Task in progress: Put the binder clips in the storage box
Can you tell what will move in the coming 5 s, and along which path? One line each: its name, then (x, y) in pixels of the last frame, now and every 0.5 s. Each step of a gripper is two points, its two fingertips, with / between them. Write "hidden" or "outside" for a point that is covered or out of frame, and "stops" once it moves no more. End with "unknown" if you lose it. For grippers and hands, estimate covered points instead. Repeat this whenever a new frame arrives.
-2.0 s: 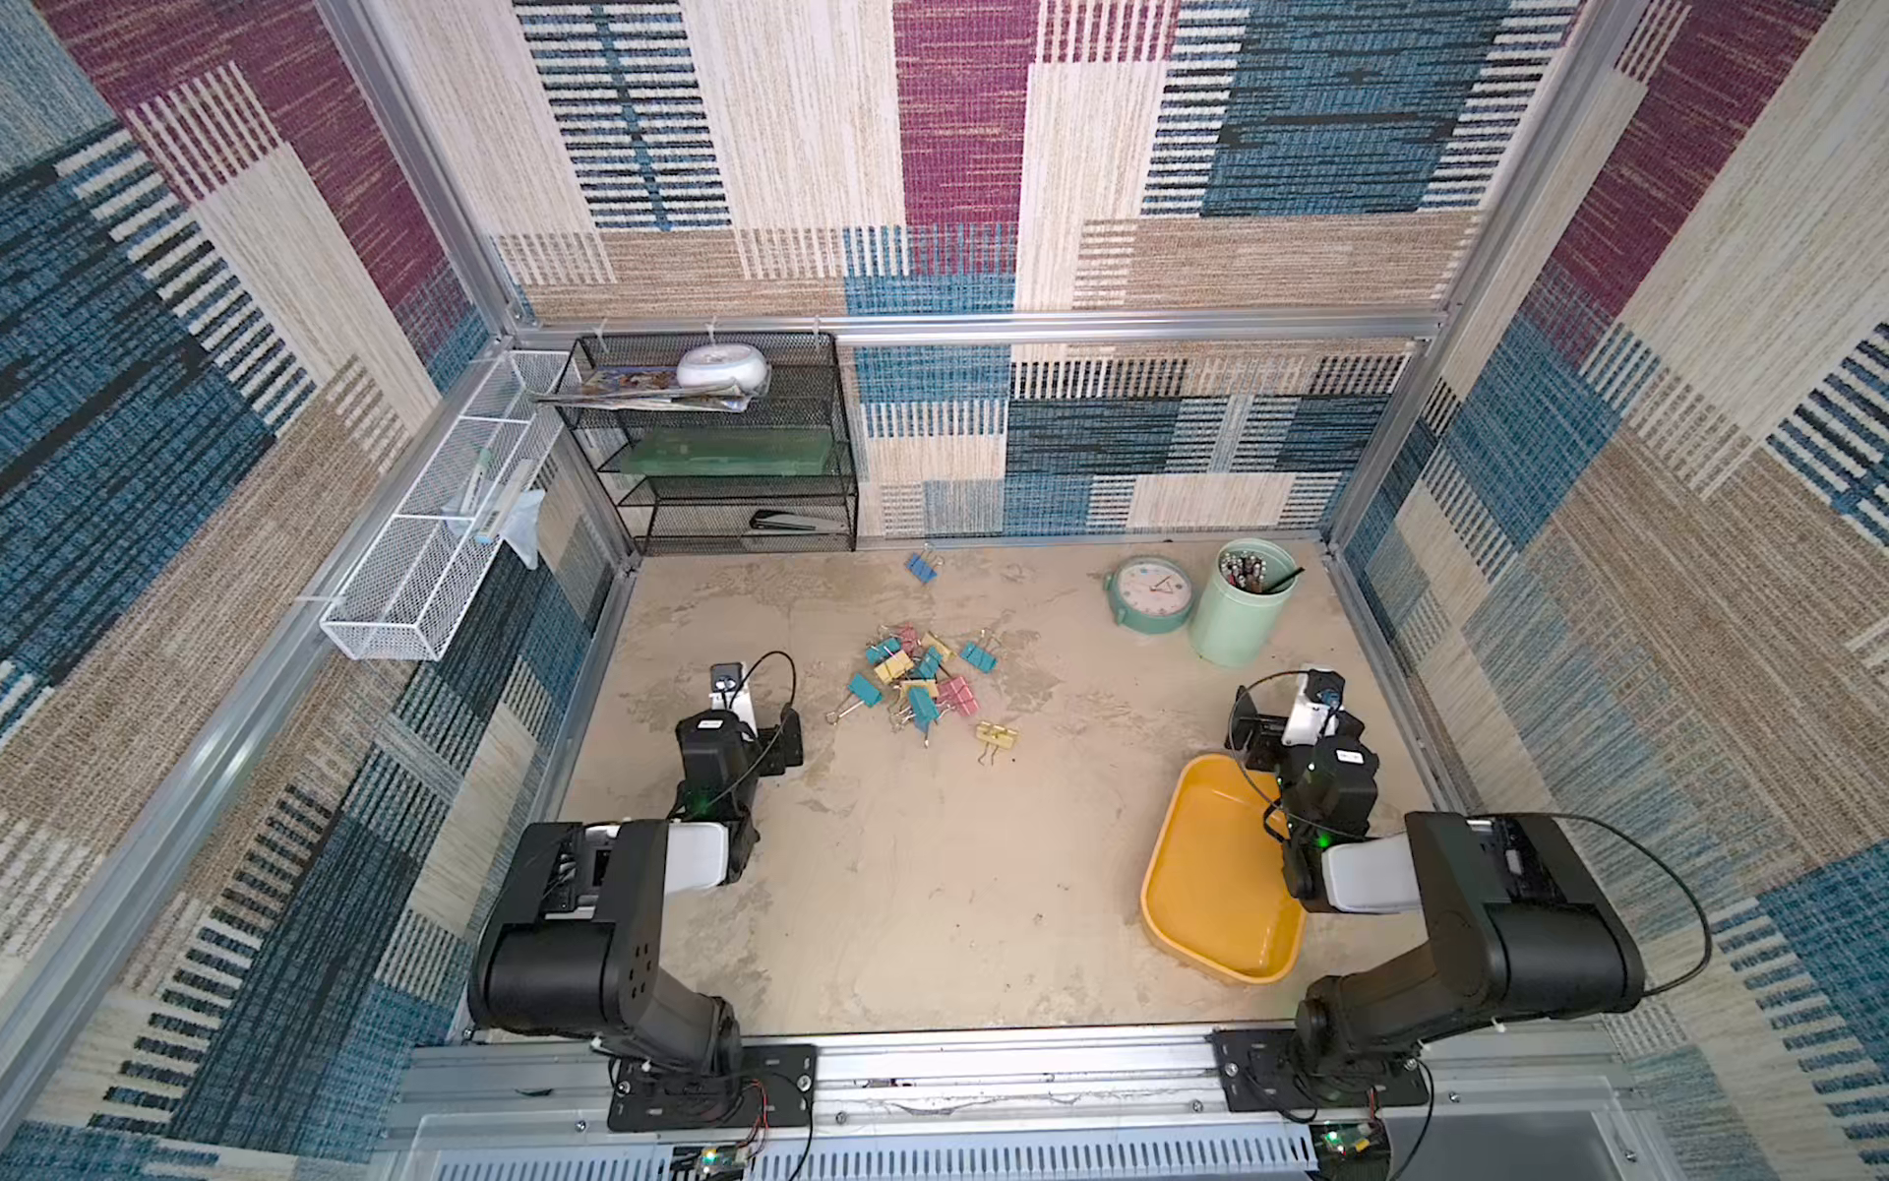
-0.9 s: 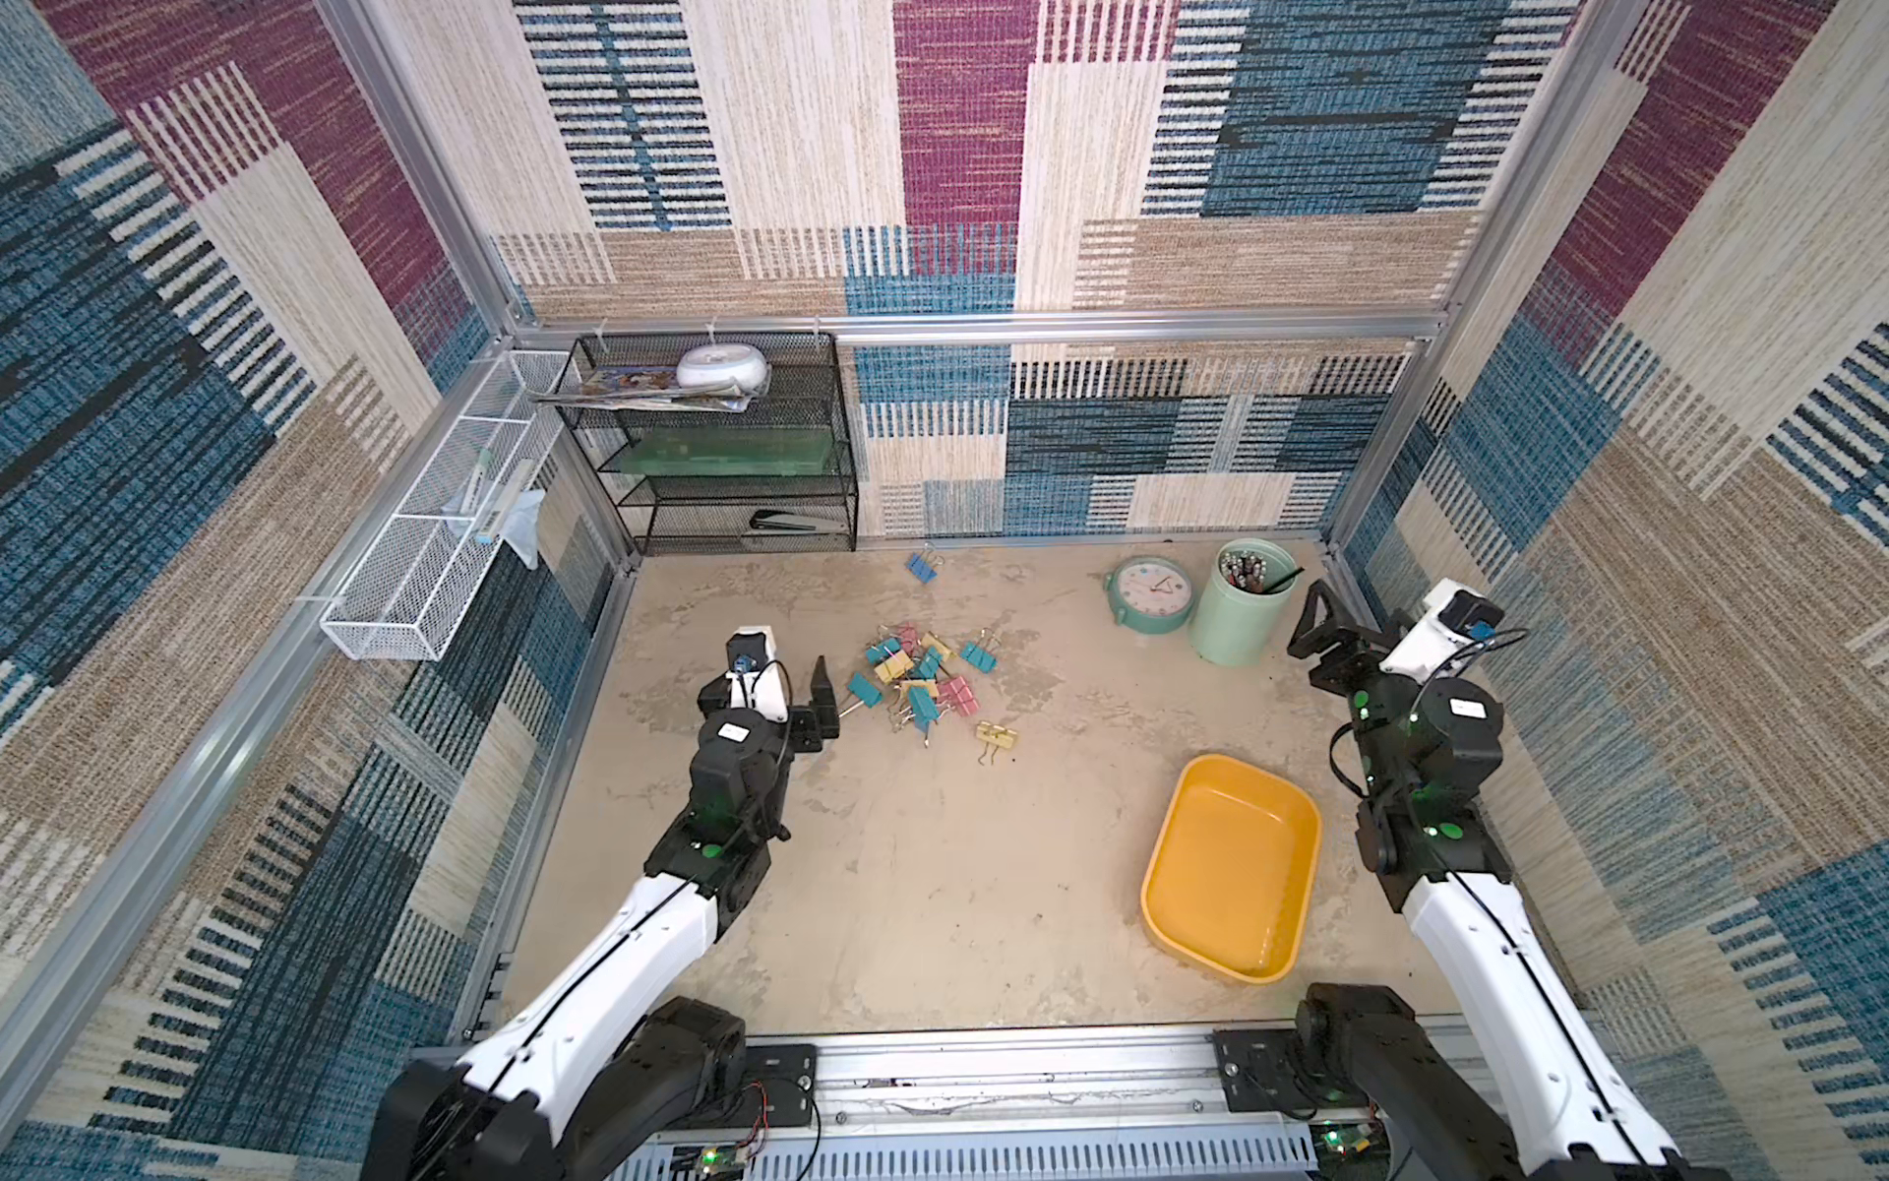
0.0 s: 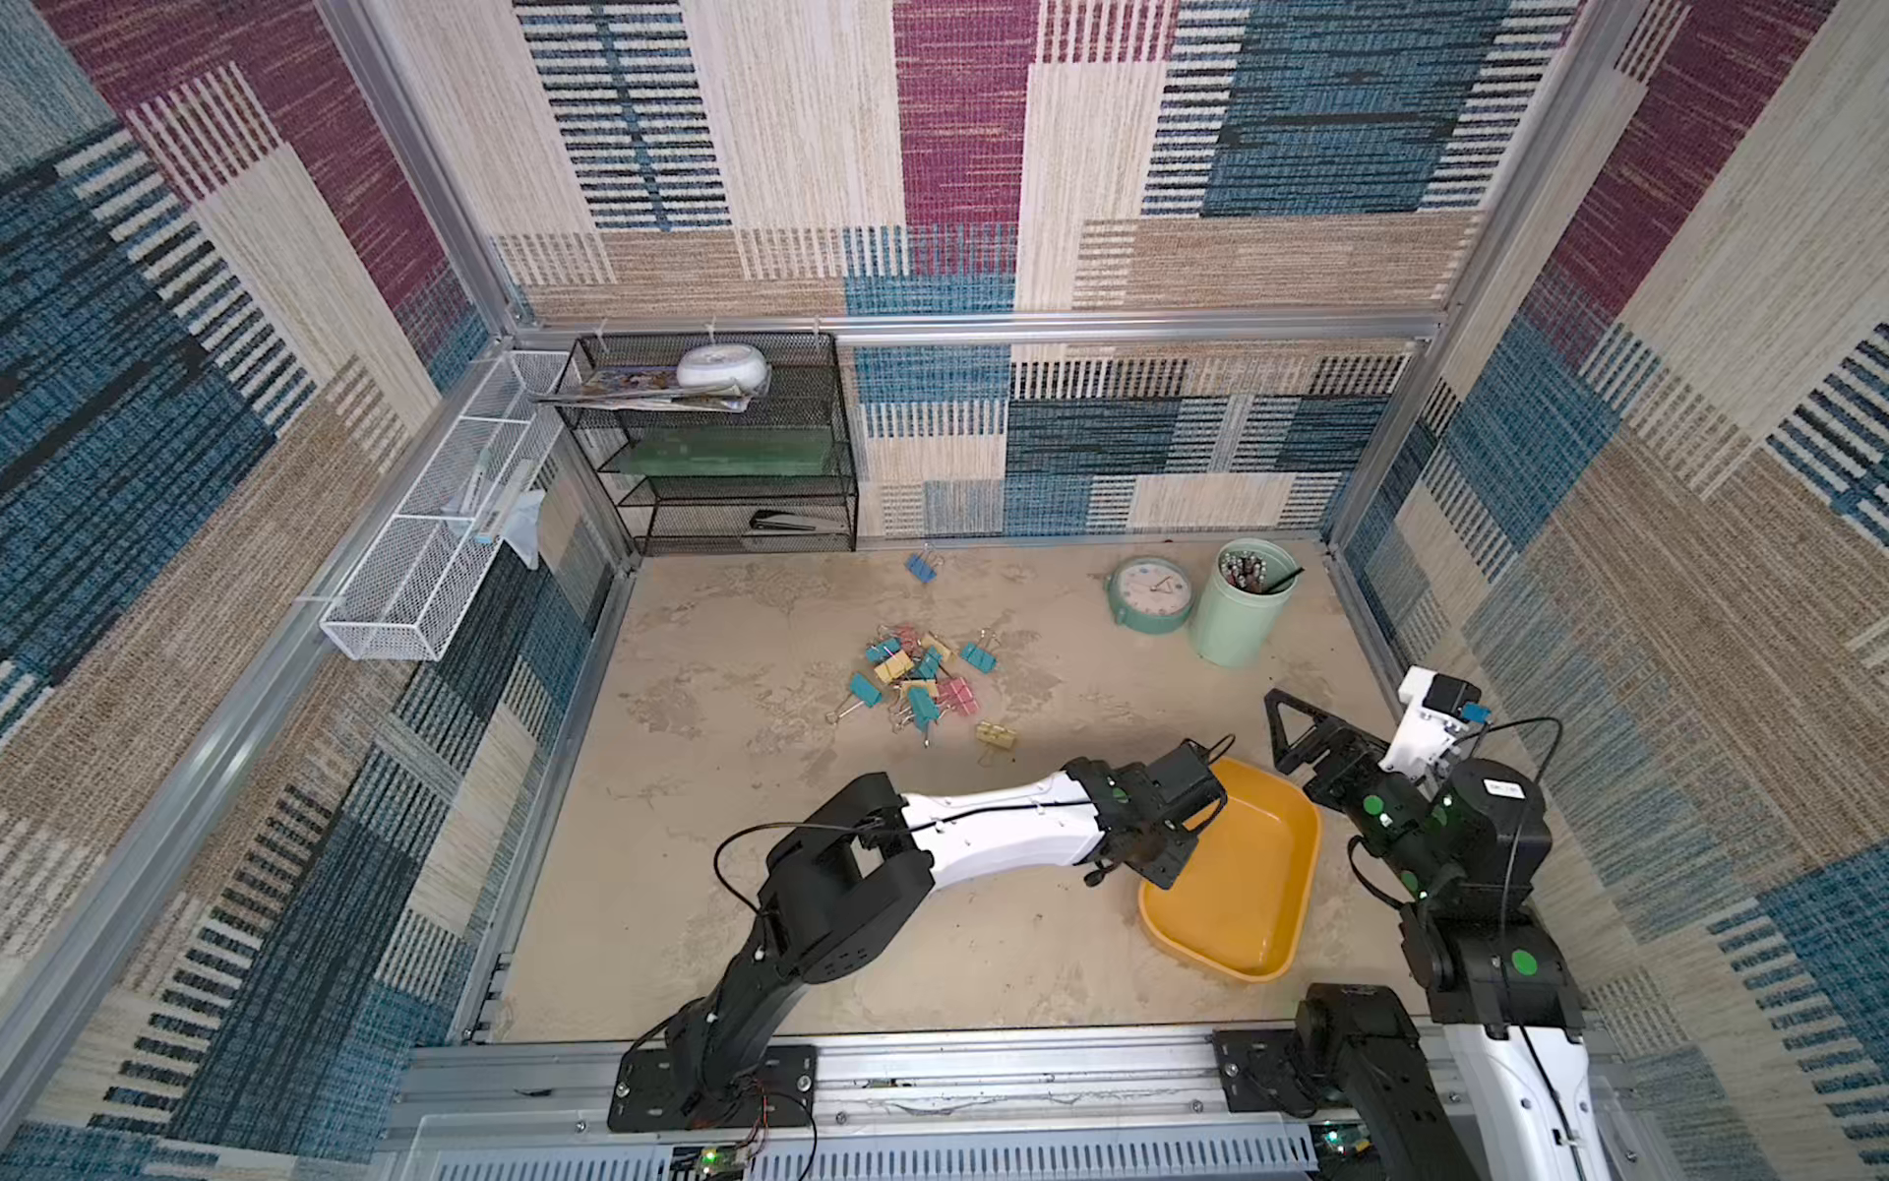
yellow storage box: (1231, 865) (1104, 877) (1069, 886) (1044, 888) (1035, 887) stops
yellow binder clip: (998, 741) hidden hidden hidden (998, 741) (998, 741) hidden hidden hidden (1015, 806) (956, 886)
robot's left gripper: (1148, 837)/(1170, 852) (1053, 825)/(1057, 830) (1002, 830)/(1009, 847) (968, 735)/(1025, 795) (812, 765)/(894, 780) (793, 765)/(876, 772) (808, 766)/(889, 779) stops
robot's right gripper: (1269, 693)/(1322, 720) (1213, 746)/(1262, 769) (1159, 809)/(1201, 830) (1108, 829)/(1136, 832) (1103, 854)/(1117, 853) (1086, 816)/(1146, 818) (981, 727)/(1019, 700) (978, 736)/(1001, 713) (992, 714)/(994, 711) (1036, 769)/(1039, 768) (975, 879)/(976, 879)

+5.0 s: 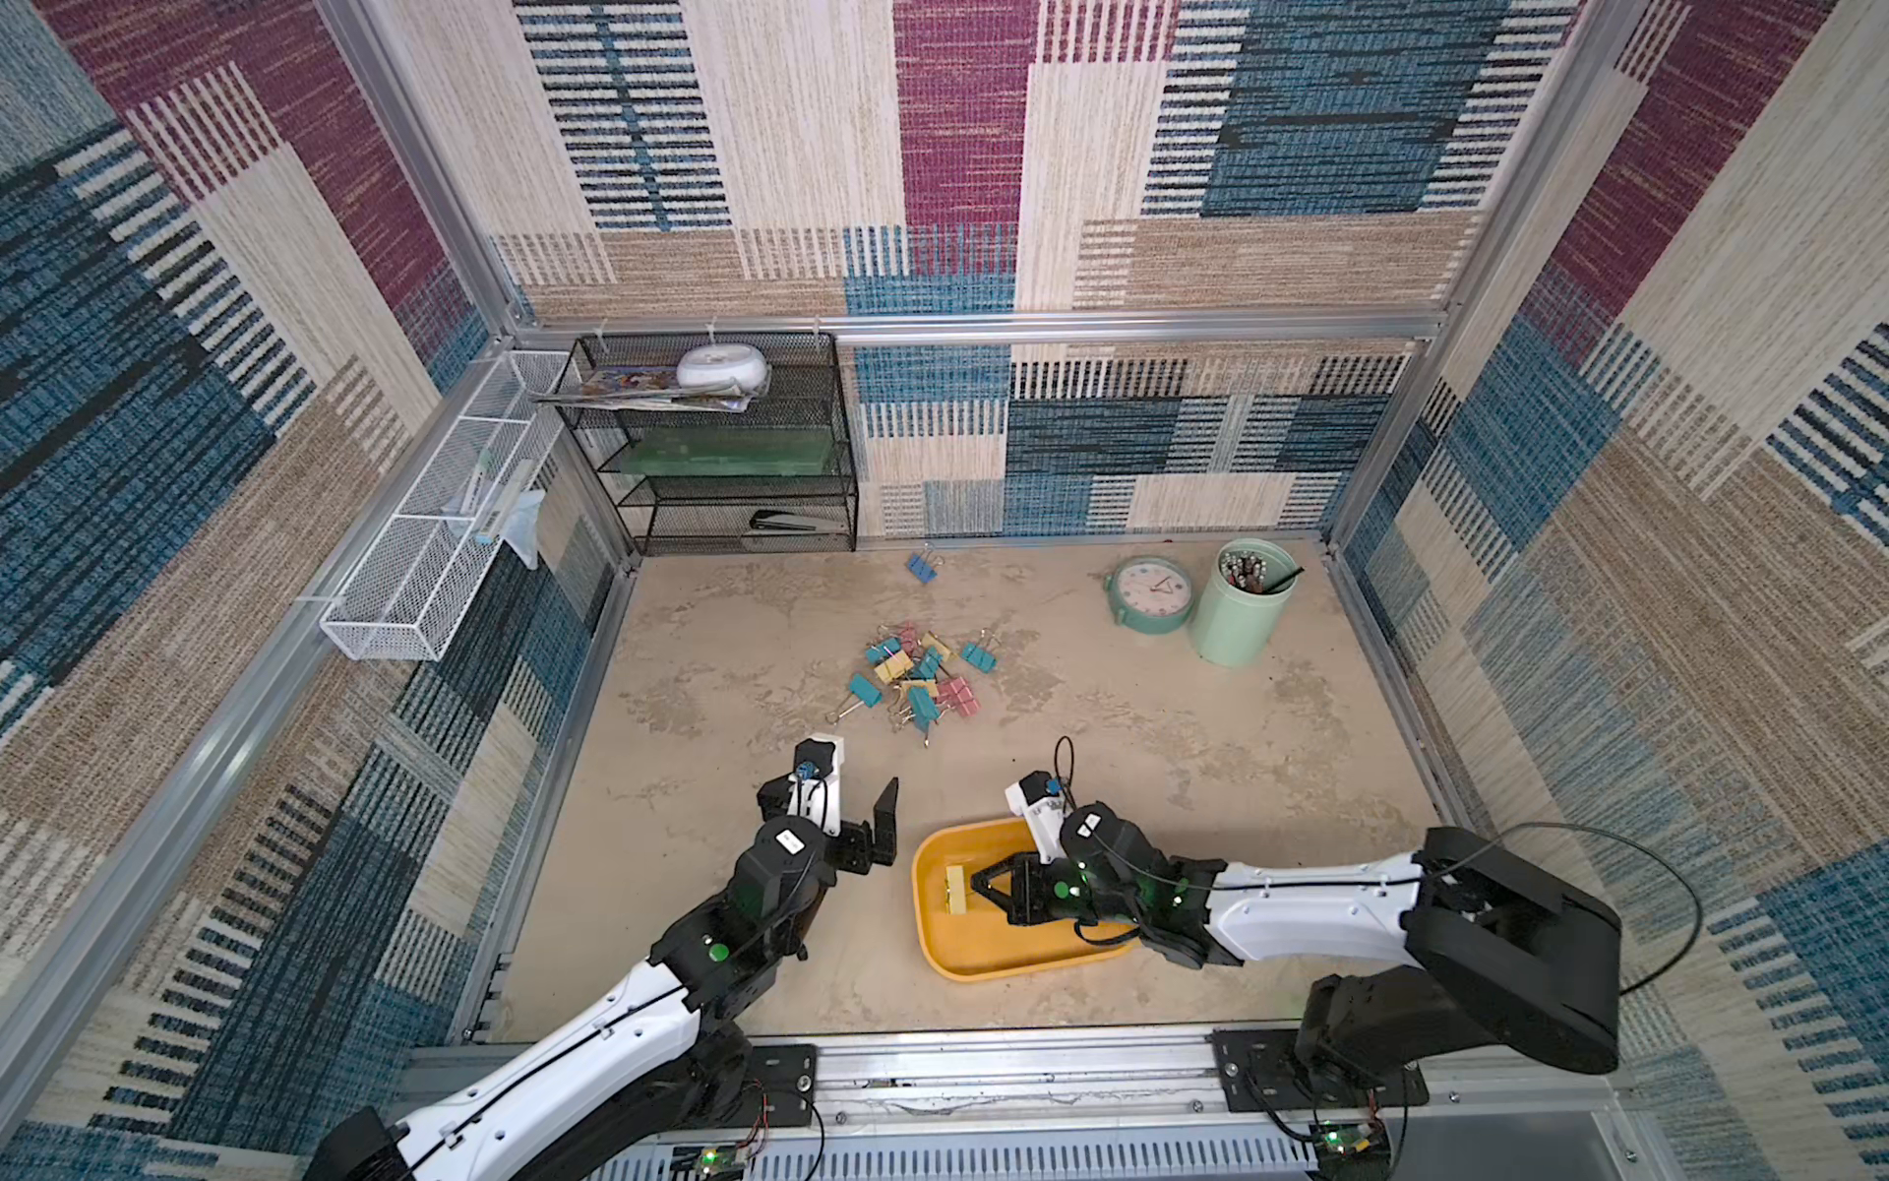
teal binder clip: (921, 709) (921, 709) hidden hidden hidden hidden hidden hidden hidden hidden (974, 909)
robot's left gripper: (814, 766)/(894, 782) (814, 766)/(894, 780) (850, 709)/(925, 710) (911, 678)/(961, 728) (912, 691)/(947, 733) (915, 690)/(942, 716) (984, 753)/(1017, 785) (1018, 838)/(1046, 882) (964, 896)/(991, 941) (930, 800)/(988, 850) (762, 804)/(828, 774)
robot's right gripper: (975, 879)/(977, 879) (962, 885)/(977, 885) (1005, 832)/(1055, 824) (1031, 820)/(1087, 806) (1029, 807)/(1088, 795) (1035, 807)/(1096, 799) (1094, 757)/(1148, 766) (1086, 768)/(1116, 786) (1110, 779)/(1139, 798) (1070, 748)/(1113, 760) (928, 720)/(971, 712)

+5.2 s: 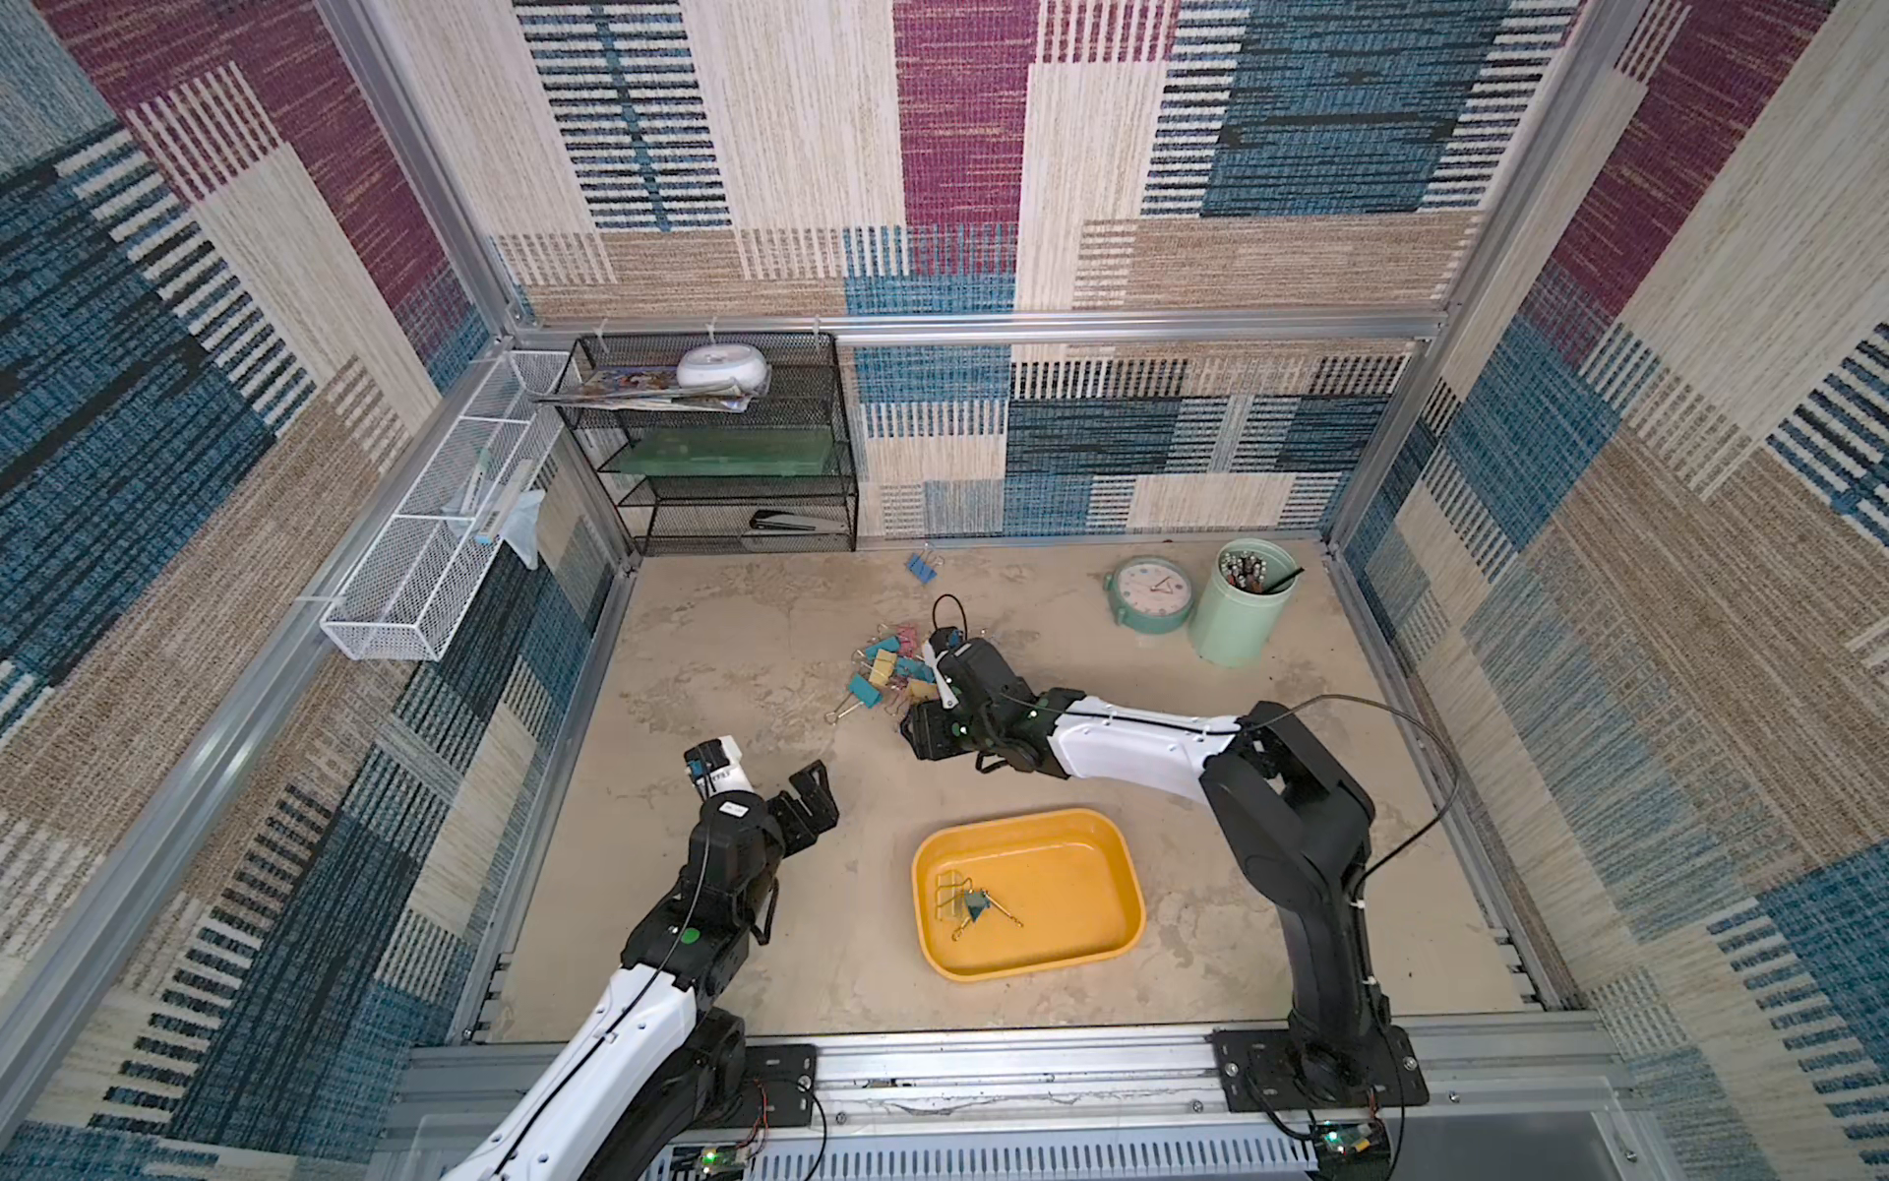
blue binder clip: hidden (921, 709) (958, 746) (967, 815) (942, 882) stops
pink binder clip: hidden hidden (959, 697) (959, 697) (959, 697) (959, 697) hidden hidden hidden (1007, 837) (963, 923)
robot's left gripper: (756, 798)/(820, 766) (765, 789)/(832, 764) (846, 761)/(910, 771) (832, 762)/(901, 769) (825, 764)/(895, 769) (818, 764)/(889, 765) (813, 769)/(885, 766) (824, 767)/(895, 769) (887, 764)/(946, 794) (897, 770)/(954, 812) (839, 761)/(910, 781)
robot's right gripper: (902, 727)/(939, 719) (920, 735)/(924, 734) (969, 741)/(972, 740) (989, 876)/(992, 874) (959, 892)/(971, 884) (974, 739)/(999, 731) (936, 706)/(963, 696) (965, 698)/(968, 697) (1022, 710)/(1025, 709) (1033, 853)/(1035, 852) (968, 911)/(970, 910)

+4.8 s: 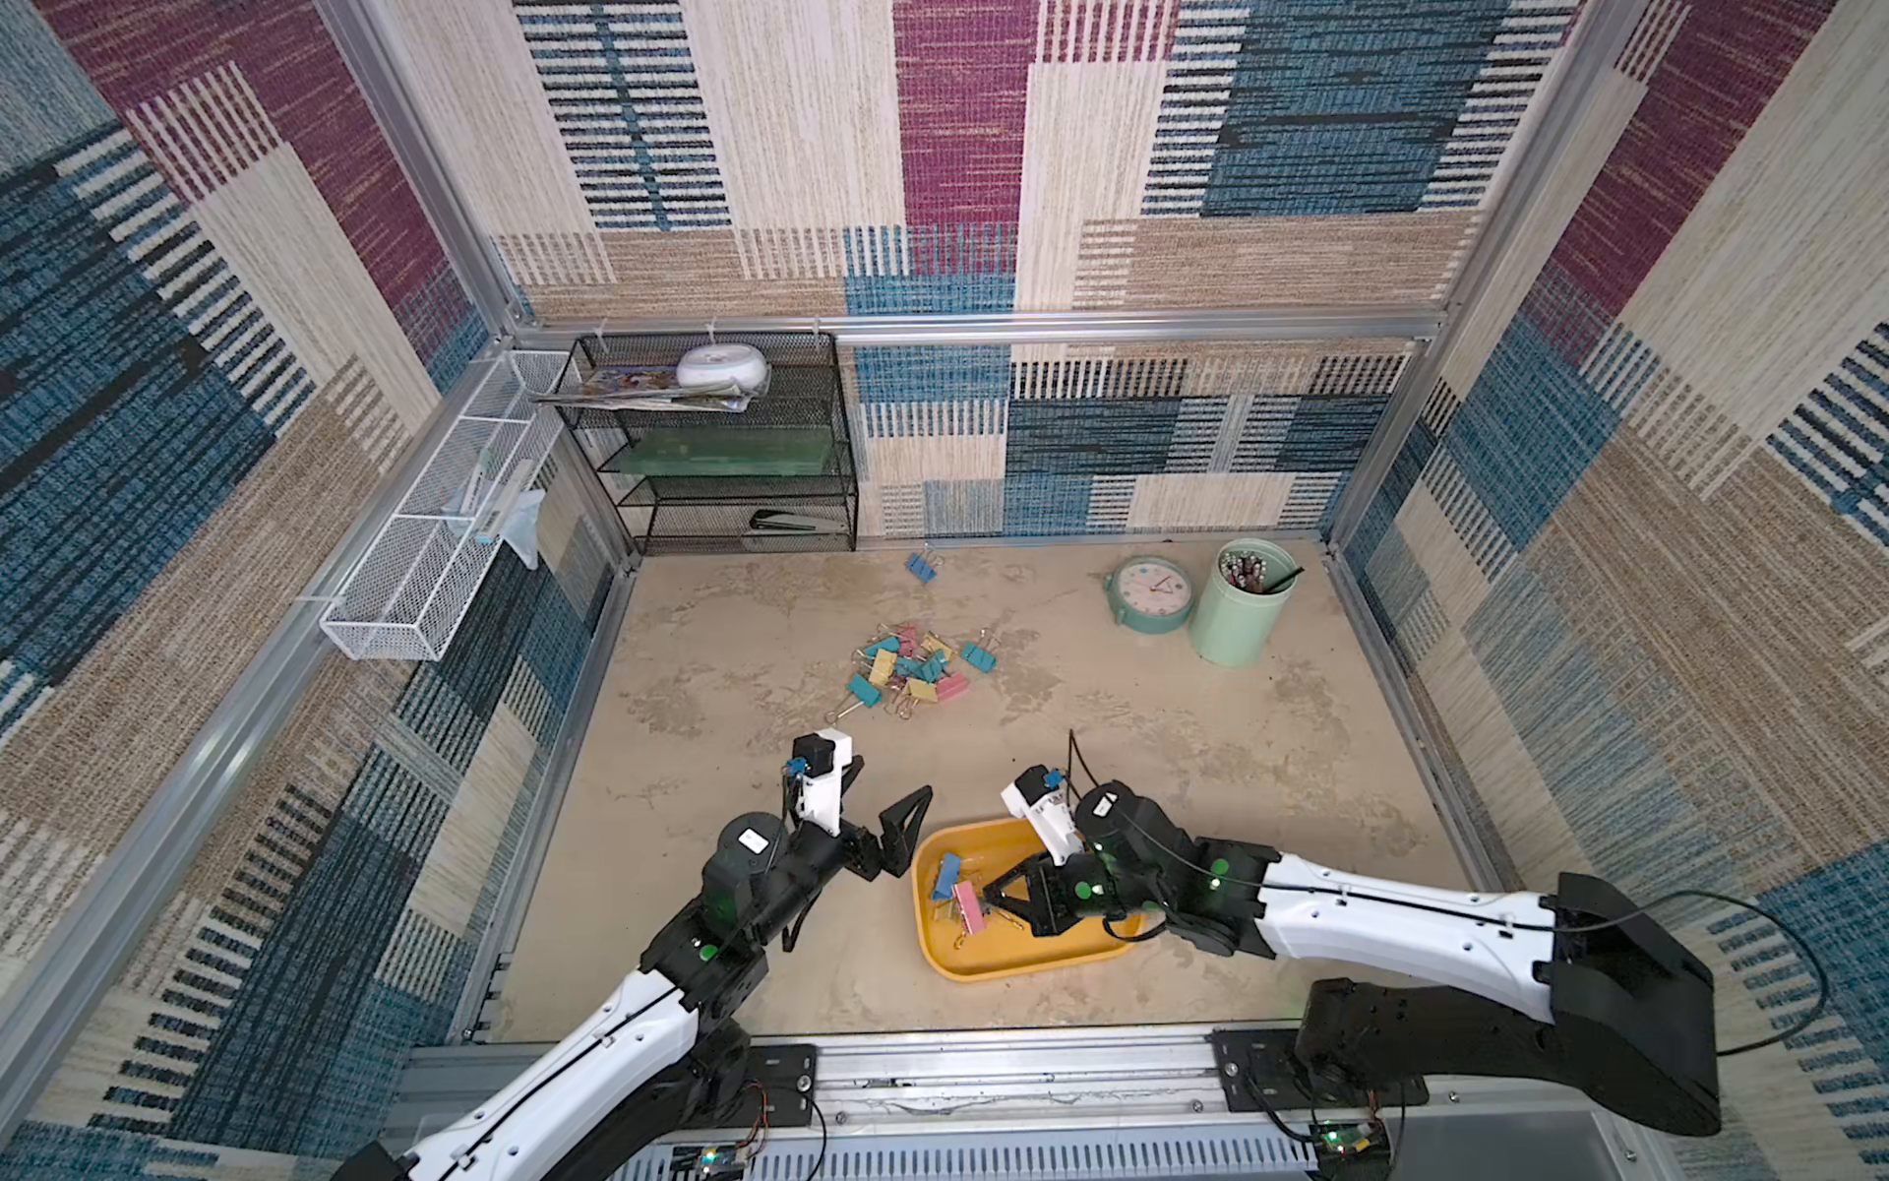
pink binder clip: (968, 906) (956, 948) stops
yellow binder clip: (921, 688) (921, 688) (921, 688) hidden hidden (941, 706) (998, 767) hidden hidden (971, 927) (971, 927)
robot's left gripper: (864, 760)/(929, 791) (824, 760)/(897, 768) (885, 714)/(931, 711) (901, 704)/(936, 696) (909, 697)/(932, 691) (920, 703)/(933, 700) (974, 744)/(989, 746) (947, 893)/(963, 900) (954, 901)/(993, 913) (905, 718)/(952, 723) (899, 685)/(926, 677)
robot's right gripper: (986, 895)/(988, 894) (960, 914)/(972, 907) (1025, 815)/(1071, 792) (1048, 813)/(1092, 797) (1045, 805)/(1096, 788) (1051, 784)/(1104, 774) (1074, 761)/(1121, 766) (1086, 768)/(1132, 777) stops

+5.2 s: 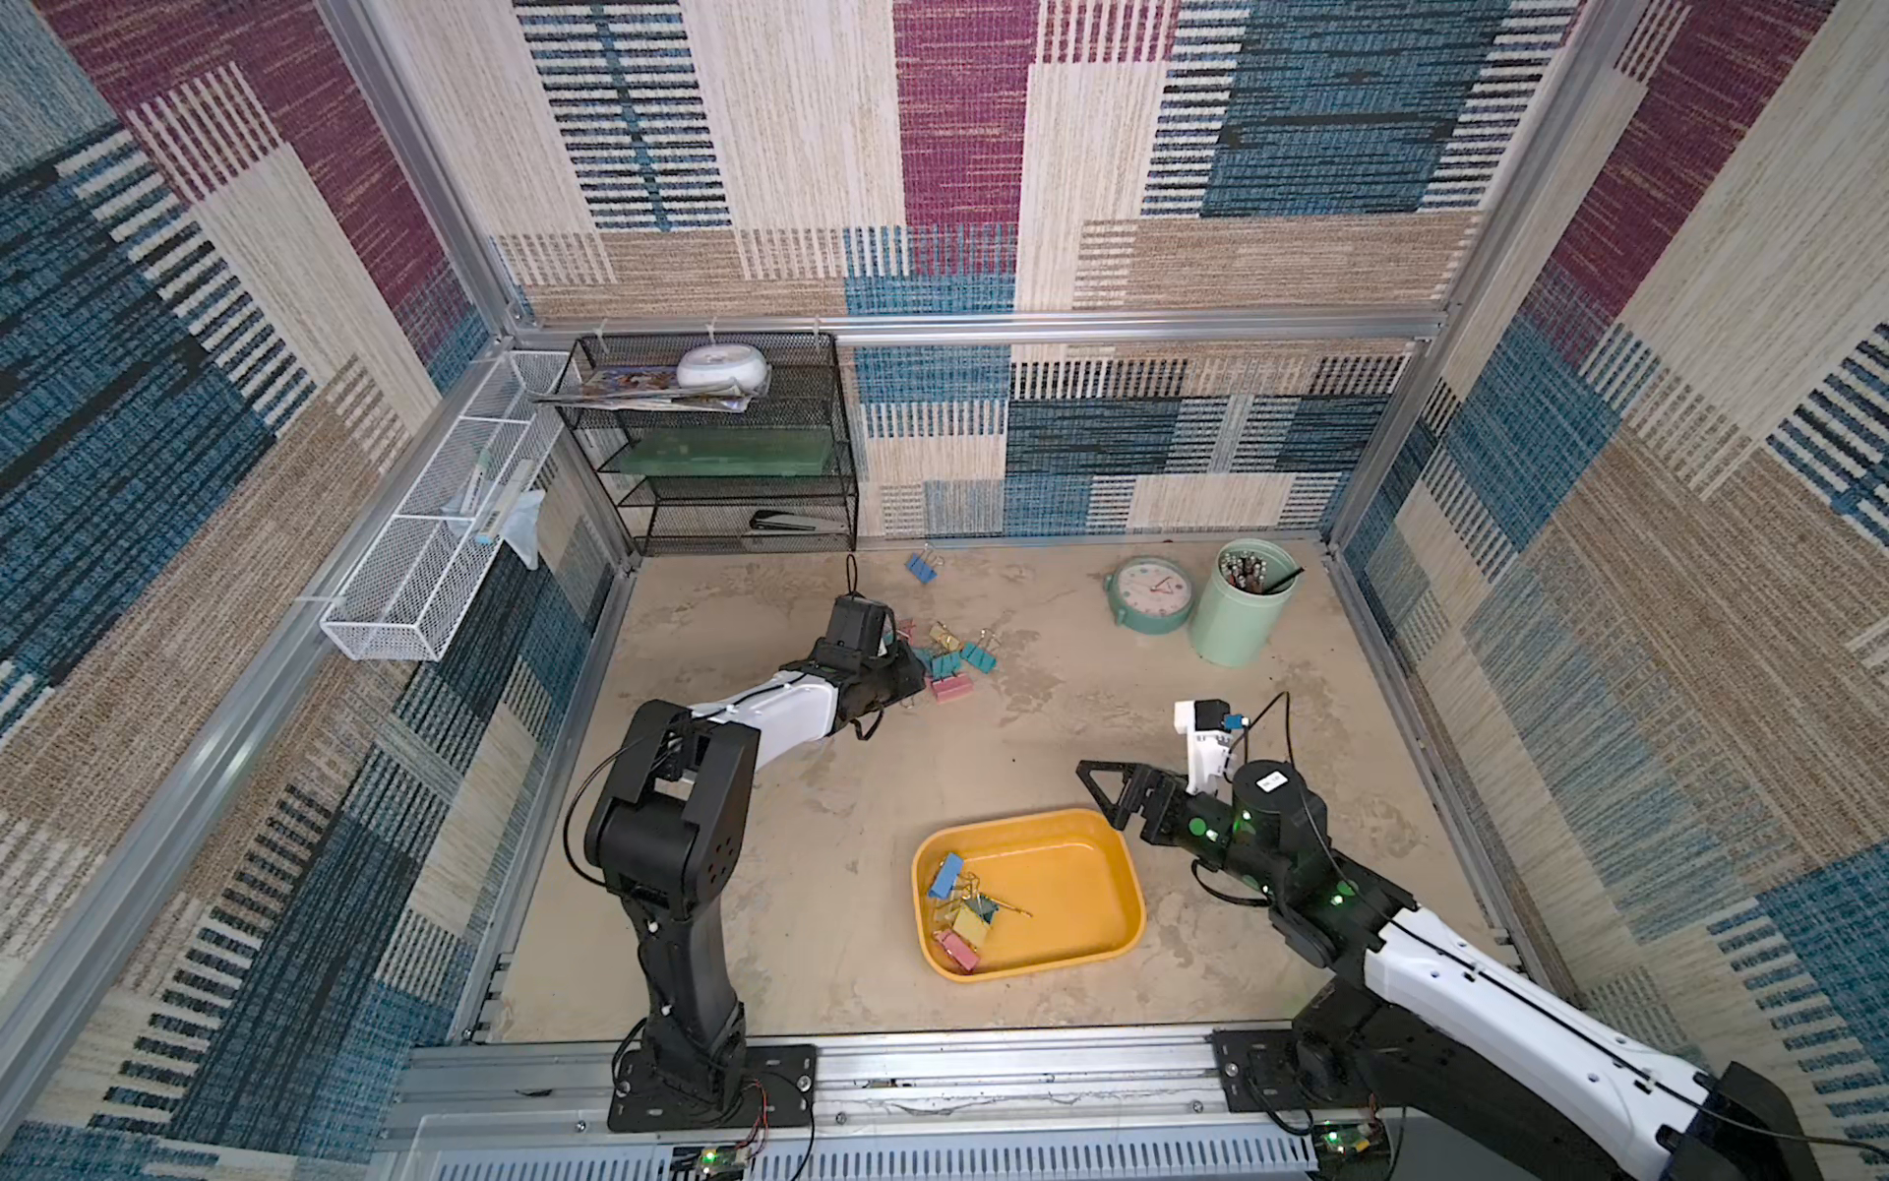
yellow binder clip: hidden hidden (883, 672) (894, 690) (968, 738) hidden hidden (1009, 880) stops
robot's left gripper: (902, 679)/(925, 668) (843, 653)/(870, 640) (865, 656)/(872, 652) (872, 666)/(874, 664) (972, 736)/(975, 737) (1019, 862)/(1022, 864) (1001, 826)/(1029, 839) (846, 720)/(877, 712) (840, 703)/(871, 681) (840, 722)/(869, 700) (844, 725)/(874, 704)
robot's right gripper: (1081, 766)/(1123, 776) (1072, 764)/(1116, 772) (1069, 760)/(1114, 769) (1078, 752)/(1122, 763) (1121, 735)/(1165, 755) (1130, 747)/(1169, 768) (1131, 757)/(1165, 772) (1121, 761)/(1151, 773) (1119, 761)/(1149, 772) (1108, 753)/(1143, 764) (1105, 752)/(1142, 760)

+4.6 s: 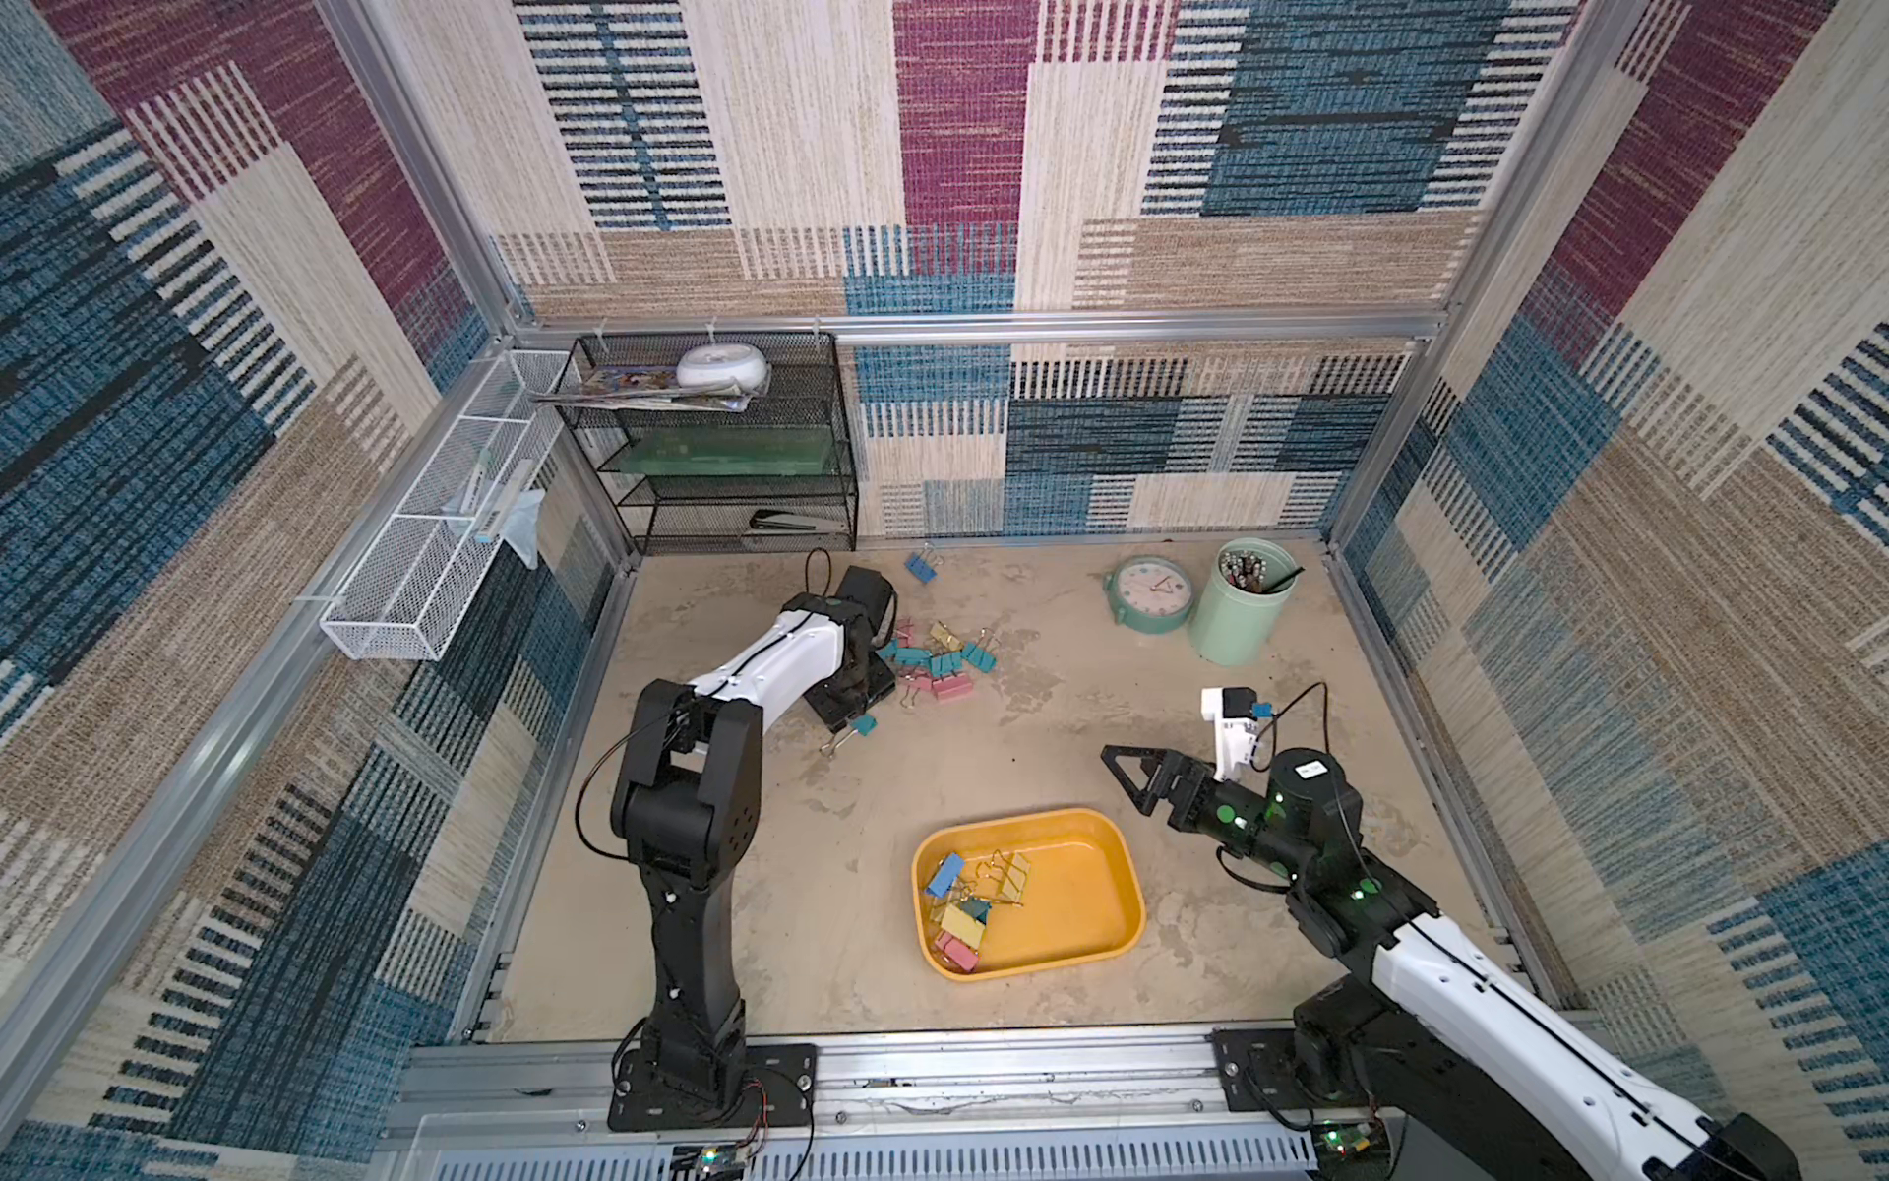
teal binder clip: (859, 720) (859, 720) (859, 723) hidden hidden hidden hidden (980, 859) stops
robot's left gripper: (840, 723)/(871, 699) (847, 726)/(870, 709) (847, 735)/(866, 722) (865, 728)/(880, 720) (979, 802)/(1002, 807) (978, 849)/(1004, 863) (950, 826)/(995, 845) (784, 777)/(855, 757) (798, 783)/(861, 762) (835, 768)/(893, 759) (845, 765)/(903, 762)
robot's right gripper: (1105, 751)/(1141, 761) (1106, 751)/(1143, 759) (1110, 754)/(1146, 762) (1108, 758)/(1143, 771) (1119, 739)/(1156, 753) (1128, 753)/(1163, 769) (1125, 749)/(1160, 763) (1013, 702)/(1063, 697) (965, 622)/(1014, 622) (975, 645)/(987, 647) (1003, 640)/(1006, 640)

